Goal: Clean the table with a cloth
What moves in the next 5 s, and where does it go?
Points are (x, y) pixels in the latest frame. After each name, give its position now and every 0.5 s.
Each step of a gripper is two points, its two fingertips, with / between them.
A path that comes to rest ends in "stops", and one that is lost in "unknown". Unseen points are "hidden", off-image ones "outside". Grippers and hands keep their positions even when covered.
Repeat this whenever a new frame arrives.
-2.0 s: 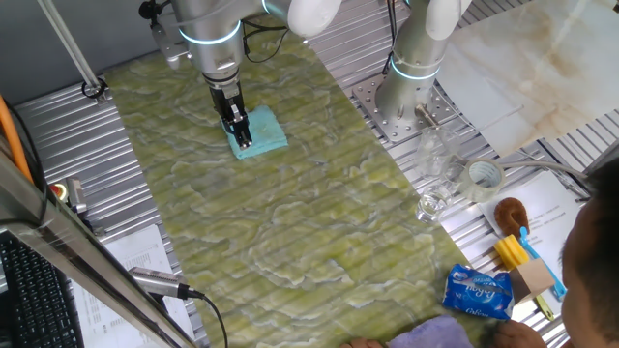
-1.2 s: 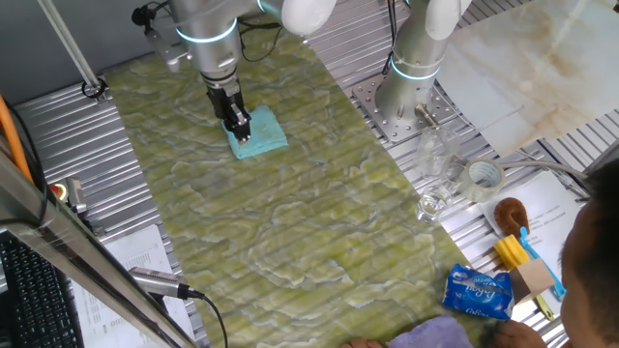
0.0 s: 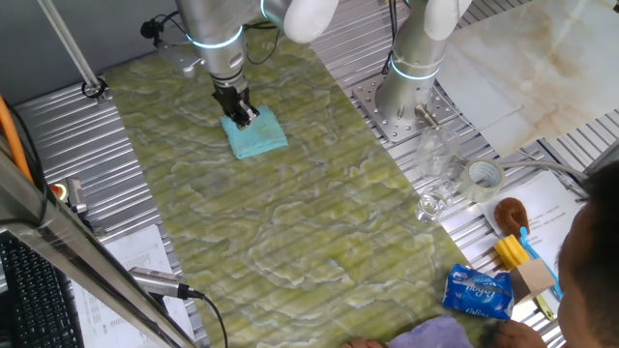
black robot gripper: (235, 123)/(245, 128) (236, 122)/(246, 126) (235, 121)/(249, 126) (234, 119)/(256, 125) (235, 120)/(262, 125) (236, 120)/(266, 126) (236, 120)/(265, 126) (238, 119)/(266, 127) (241, 119)/(269, 128) stops

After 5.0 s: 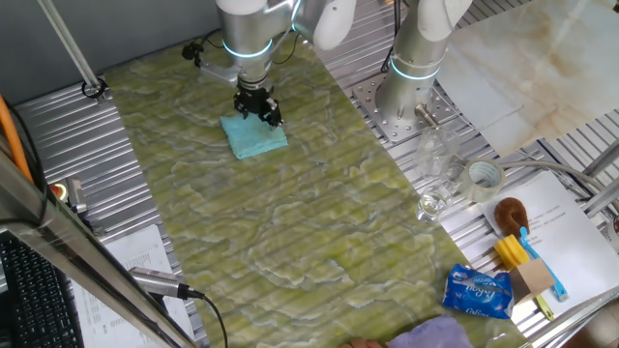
black robot gripper: (245, 119)/(273, 130) (245, 119)/(272, 130) (247, 120)/(273, 131) (246, 121)/(272, 133) (245, 123)/(271, 134) (245, 124)/(270, 135) (245, 125)/(269, 135) (246, 126)/(269, 136) (248, 127)/(267, 136) (253, 127)/(262, 133) (255, 128)/(260, 132)

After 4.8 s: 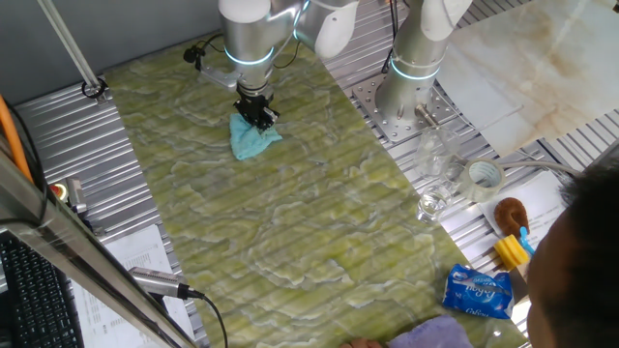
turquoise cloth: (253, 134) (252, 136) (252, 139) (252, 143) (253, 147) (256, 153) (260, 160) (262, 166) (262, 170) stops
black robot gripper: (255, 128)/(260, 131) (254, 129)/(259, 133) (254, 132)/(259, 136) (254, 135)/(260, 139) (255, 139)/(261, 143) (259, 146)/(265, 150) (263, 153)/(268, 157) (264, 158)/(270, 162) stops

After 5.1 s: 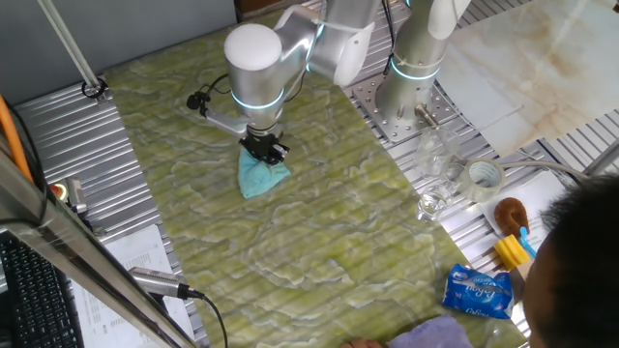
turquoise cloth: (262, 171) (263, 173) (266, 178) (268, 181) (269, 184) (270, 188) (272, 192) (275, 197) (276, 198) (278, 200) (280, 203)
black robot gripper: (265, 162)/(271, 165) (266, 164)/(272, 167) (270, 170)/(276, 173) (272, 174)/(278, 177) (274, 177)/(279, 180) (276, 183)/(282, 185) (278, 187)/(283, 189) (281, 191)/(287, 195) (282, 193)/(288, 197) (284, 196)/(290, 200) (286, 199)/(292, 203)

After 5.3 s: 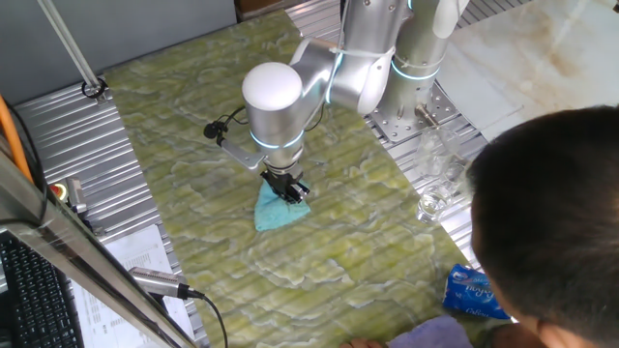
turquoise cloth: (280, 204) (280, 204) (279, 204) (274, 205) (271, 205) (267, 204) (263, 202) (261, 201) (259, 200) (257, 197) (252, 192)
black robot gripper: (287, 200)/(293, 204) (287, 201)/(293, 205) (284, 202)/(290, 206) (280, 202)/(286, 206) (276, 202)/(281, 206) (270, 201)/(276, 205) (266, 199)/(272, 203) (265, 198)/(271, 202) (265, 196)/(271, 200) (262, 192)/(267, 196) (258, 187)/(263, 191)

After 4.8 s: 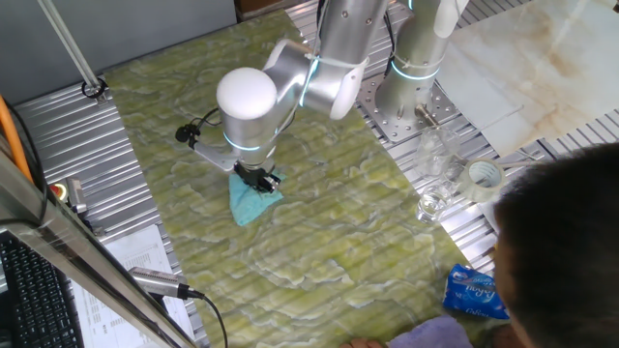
turquoise cloth: (254, 194) (250, 189) (248, 186) (246, 182) (247, 182) (249, 184) (249, 185) (252, 184) (254, 184) (258, 184) (266, 186)
black robot gripper: (259, 189)/(265, 193) (255, 183)/(261, 187) (252, 179)/(258, 182) (249, 175)/(254, 178) (250, 177)/(255, 180) (252, 178)/(258, 181) (254, 177)/(260, 180) (257, 176)/(263, 180) (260, 175)/(265, 179) (265, 176)/(270, 180) (273, 179)/(279, 183)

